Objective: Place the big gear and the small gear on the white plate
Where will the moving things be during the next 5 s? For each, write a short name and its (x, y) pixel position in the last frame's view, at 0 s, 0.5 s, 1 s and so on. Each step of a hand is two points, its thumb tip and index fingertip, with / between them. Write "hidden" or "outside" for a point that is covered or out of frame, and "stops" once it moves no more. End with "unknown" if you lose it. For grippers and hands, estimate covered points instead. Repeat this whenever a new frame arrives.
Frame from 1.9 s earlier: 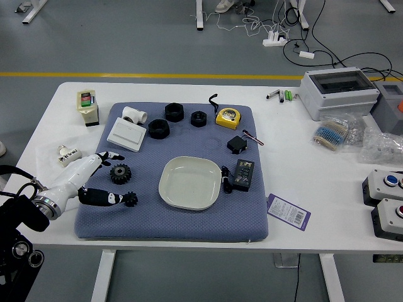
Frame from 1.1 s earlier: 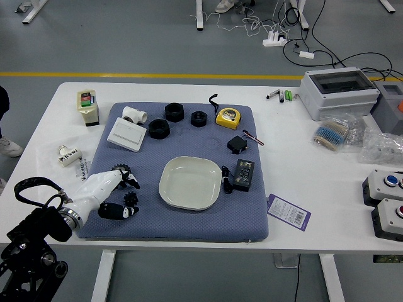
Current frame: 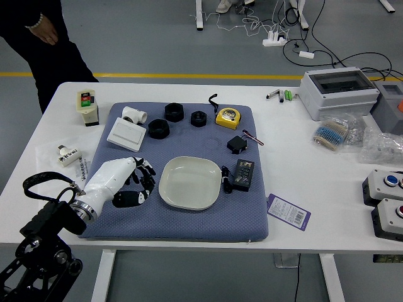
small black gear: (148, 182) (175, 181) (181, 187) (181, 188) (181, 188) (181, 188) (181, 188) (181, 188) (181, 188) (181, 188) (187, 186)
big black gear: (120, 174) (120, 174) (120, 174) (120, 174) (120, 174) (120, 174) (121, 174) (124, 165) (154, 157) (192, 166) (206, 176)
white and black robot hand: (148, 192)/(154, 174) (175, 190)/(182, 173) (191, 199)/(191, 171) (188, 190)/(183, 152) (149, 185)/(144, 149) (122, 185)/(120, 153) (127, 185)/(125, 162) (130, 177)/(127, 155) (158, 169)/(158, 146) (195, 179)/(198, 154) (197, 186)/(203, 154)

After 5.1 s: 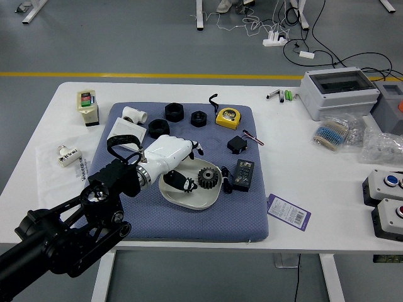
white and black robot hand: (196, 187)/(202, 154) (193, 169)/(195, 132) (132, 122)/(119, 94) (57, 126)/(37, 111) (76, 133)/(70, 126) (53, 119)/(67, 119) (33, 113)/(59, 114) (42, 113)/(67, 115) (47, 114)/(73, 118) (46, 115)/(70, 118) (50, 117)/(73, 120)

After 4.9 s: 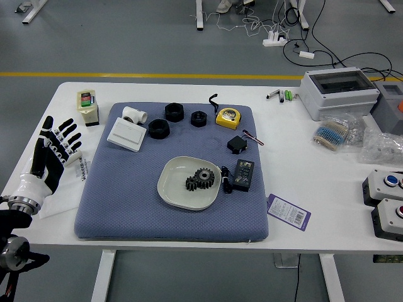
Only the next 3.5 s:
white and black robot hand: (50, 117)/(72, 120) (52, 118)/(73, 121) (54, 119)/(74, 122) (58, 122)/(77, 125) (61, 124)/(79, 128) (61, 124)/(78, 128) stops

